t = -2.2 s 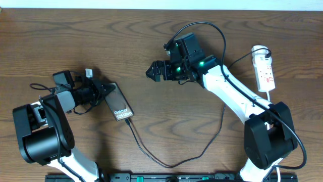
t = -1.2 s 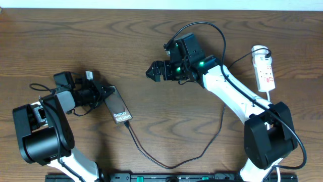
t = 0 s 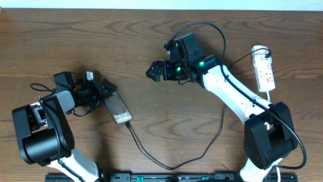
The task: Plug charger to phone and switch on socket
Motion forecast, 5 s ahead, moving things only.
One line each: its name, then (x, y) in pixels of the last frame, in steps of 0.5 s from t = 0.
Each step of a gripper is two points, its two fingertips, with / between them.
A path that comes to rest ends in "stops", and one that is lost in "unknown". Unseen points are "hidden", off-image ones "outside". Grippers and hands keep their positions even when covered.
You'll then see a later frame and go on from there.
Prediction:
robot's left gripper: (113, 92)/(114, 89) (113, 93)/(115, 89) (112, 94)/(116, 88) (112, 95)/(116, 87) (111, 95)/(117, 85) (110, 96)/(116, 86) (109, 97)/(116, 86) (109, 99)/(115, 87) (109, 100)/(115, 88) (108, 103)/(115, 91) (108, 104)/(115, 92)

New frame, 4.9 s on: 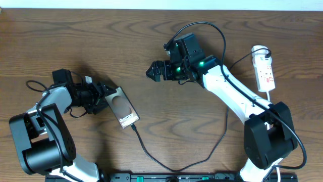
robot's left gripper: (108, 104)/(115, 92) (107, 104)/(115, 92) (106, 104)/(114, 92) (93, 101)/(104, 89) (95, 85)/(110, 78) (111, 78)/(128, 78) stops
robot's right gripper: (147, 74)/(166, 73) (147, 74)/(166, 73) (147, 74)/(166, 73) (147, 74)/(166, 73) (149, 72)/(168, 73) (197, 44)/(215, 52) (253, 47)/(270, 59) (270, 52)/(287, 64) (263, 58)/(279, 69) (259, 62)/(275, 71) (255, 58)/(271, 65)

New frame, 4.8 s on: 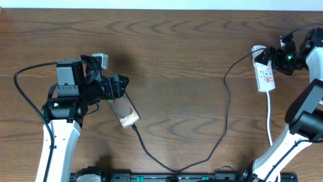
robot's right gripper: (256, 59)/(273, 66) (254, 58)/(270, 66) (253, 59)/(269, 67) (253, 58)/(269, 66) (253, 59)/(268, 67) (253, 58)/(268, 66) (251, 57)/(267, 65) (252, 58)/(268, 67) (257, 59)/(273, 71) (264, 50)/(282, 63) (271, 51)/(291, 65)

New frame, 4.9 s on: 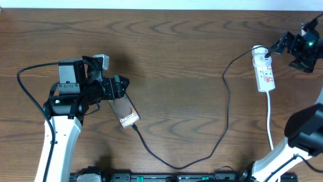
robot's left gripper: (112, 81)/(128, 81) (112, 81)/(128, 81) (112, 81)/(128, 81) (112, 81)/(128, 81) (112, 84)/(129, 83) (108, 88)/(125, 89) (103, 87)/(124, 96) (100, 97)/(121, 105) (94, 102)/(114, 105) (85, 104)/(106, 103) (85, 104)/(105, 103)
robot's right gripper: (270, 50)/(290, 64) (262, 51)/(286, 62) stops

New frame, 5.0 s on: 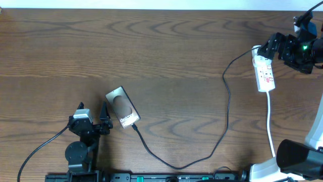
robot's right gripper: (259, 51)/(284, 62) (259, 51)/(284, 62) (261, 46)/(287, 56) (242, 32)/(269, 33) (225, 65)/(252, 57) (231, 95)/(259, 90) (232, 104)/(259, 102) (232, 104)/(259, 102) stops

